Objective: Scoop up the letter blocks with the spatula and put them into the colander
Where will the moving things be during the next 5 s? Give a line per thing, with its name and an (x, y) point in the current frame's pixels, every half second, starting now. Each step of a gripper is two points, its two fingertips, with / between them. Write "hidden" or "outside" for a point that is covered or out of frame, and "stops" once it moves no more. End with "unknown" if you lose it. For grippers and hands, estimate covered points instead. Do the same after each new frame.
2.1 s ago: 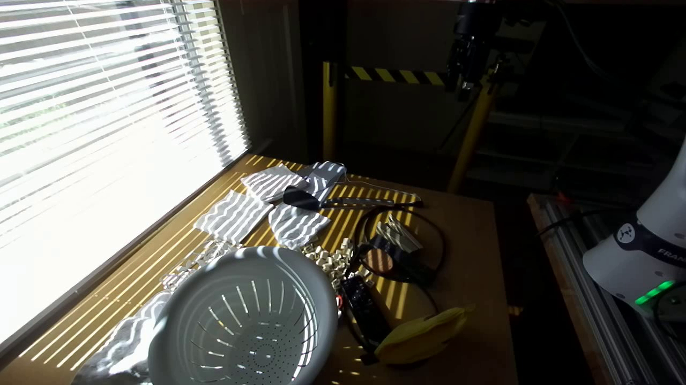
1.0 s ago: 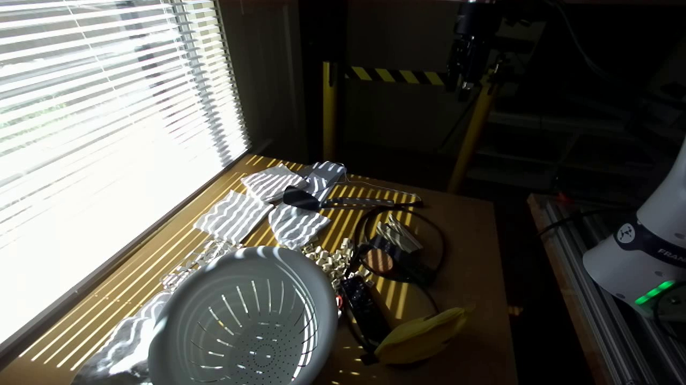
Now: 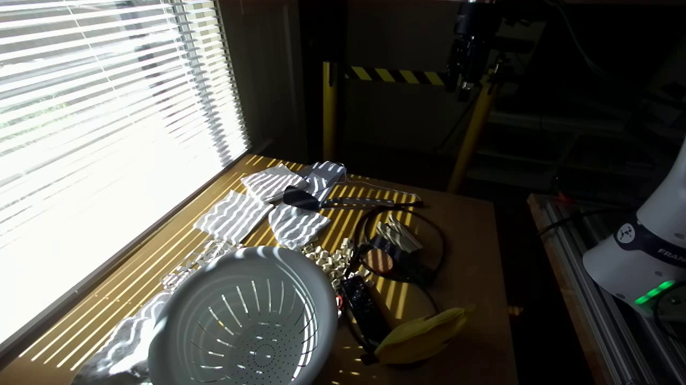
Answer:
gripper: (449, 91)/(460, 101) (449, 91)/(460, 101) (449, 91)/(460, 101) (449, 91)/(460, 101) (434, 93)/(440, 106) (411, 108)/(419, 125) (411, 107)/(419, 124) (396, 115)/(405, 132) (389, 119)/(398, 136) (374, 159)/(383, 177) (360, 180)/(362, 199)

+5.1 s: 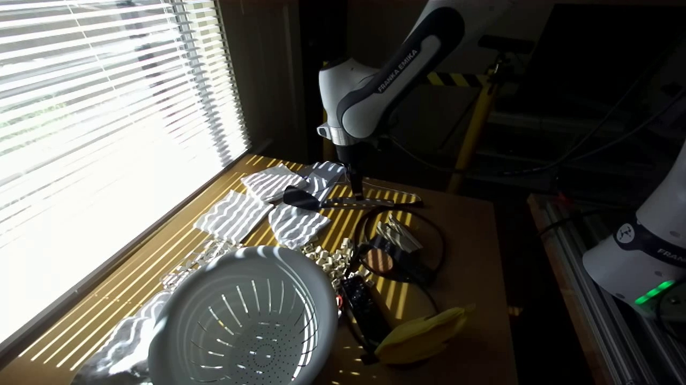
black spatula with grey handle: (332, 200) (332, 200) (332, 200) (332, 200) (332, 199) (332, 198) (334, 191) (340, 183) (348, 186) (349, 187) (348, 195)
gripper: (359, 180)/(360, 199) (356, 180)/(359, 199) (353, 190)/(356, 209) (345, 190)/(345, 208) (343, 196)/(341, 211) (342, 201)/(341, 207) (344, 195)/(343, 200) (351, 180)/(352, 184) (360, 181)/(363, 185) (361, 180)/(364, 184) (357, 185)/(361, 189)

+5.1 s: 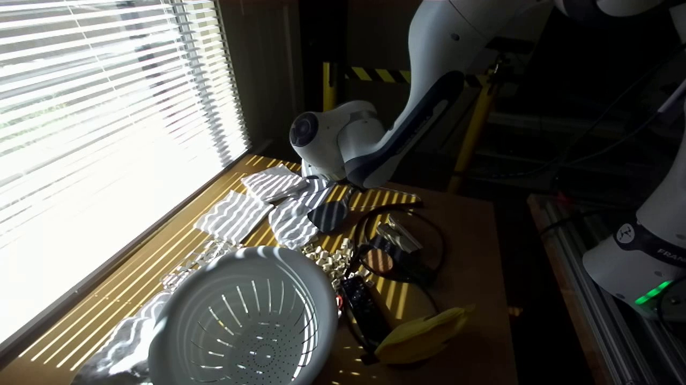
black spatula with grey handle: (348, 196) (345, 198) (343, 204) (341, 209) hidden hidden hidden hidden (313, 210) (298, 201) (280, 197)
gripper: (356, 184)/(361, 188) (351, 177)/(357, 180) (354, 187)/(361, 189) (354, 190)/(360, 192) (347, 207)/(354, 209) (338, 226)/(345, 227) (337, 216)/(344, 217) (332, 191)/(339, 192) (317, 168)/(324, 170) (295, 155)/(304, 157) (270, 152)/(281, 152)

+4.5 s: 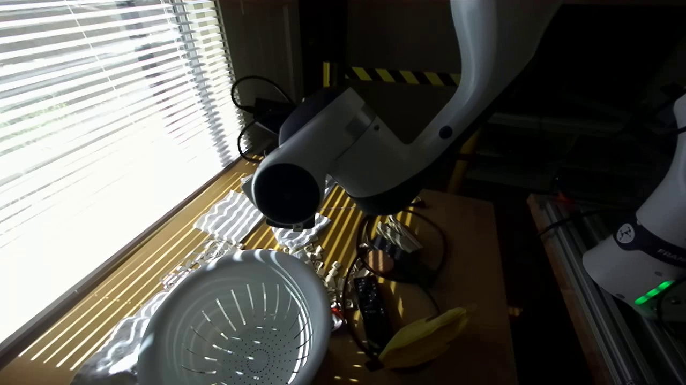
black spatula with grey handle: (297, 200) (279, 197) (285, 208) (292, 219) (276, 211) (260, 204) (235, 218) (258, 188) (285, 171) (296, 188) (307, 204)
gripper: (293, 155)/(302, 156) (268, 152)/(279, 153) (271, 158)/(281, 159) (297, 176)/(307, 178) (278, 172)/(289, 174) (253, 196)/(264, 200) (219, 211)/(231, 216) (250, 173)/(260, 180) (305, 157)/(311, 165) (345, 186)/(349, 193) (328, 213)/(330, 218)

